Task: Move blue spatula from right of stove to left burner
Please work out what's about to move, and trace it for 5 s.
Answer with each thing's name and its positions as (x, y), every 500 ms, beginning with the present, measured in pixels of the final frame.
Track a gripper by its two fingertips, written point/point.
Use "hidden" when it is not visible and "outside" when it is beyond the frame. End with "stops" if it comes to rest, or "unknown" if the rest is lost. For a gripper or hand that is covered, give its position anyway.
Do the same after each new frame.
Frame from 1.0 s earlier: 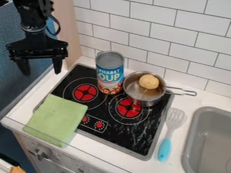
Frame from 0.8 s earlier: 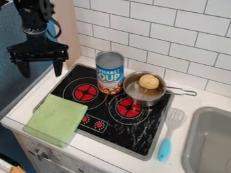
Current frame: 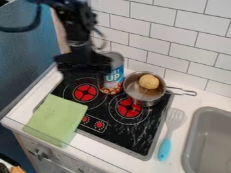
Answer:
spatula with blue handle: (171, 133) (171, 133) (171, 133) (171, 133) (170, 132) (166, 130) (153, 121) (126, 99) (97, 82) (68, 74) (60, 74)
black robot gripper: (69, 85)/(101, 86) (110, 104)/(142, 114) (136, 139)/(166, 152) (141, 145)/(171, 160) (146, 146)/(168, 157) (148, 146)/(162, 154) (139, 139)/(152, 145) (117, 120)/(131, 123) (95, 106)/(110, 105) (72, 96)/(84, 93) (66, 93)/(77, 88)

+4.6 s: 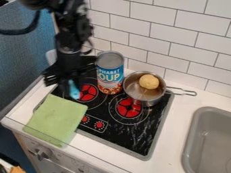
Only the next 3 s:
spatula with blue handle: (62, 74) (60, 74) (60, 76) (65, 81) (70, 86) stops
black robot gripper: (67, 95)/(79, 91) (66, 92)/(77, 88) (66, 93)/(78, 87) (69, 98)/(84, 91) (72, 103)/(91, 94) (68, 94)/(90, 83) (67, 84)/(92, 75)

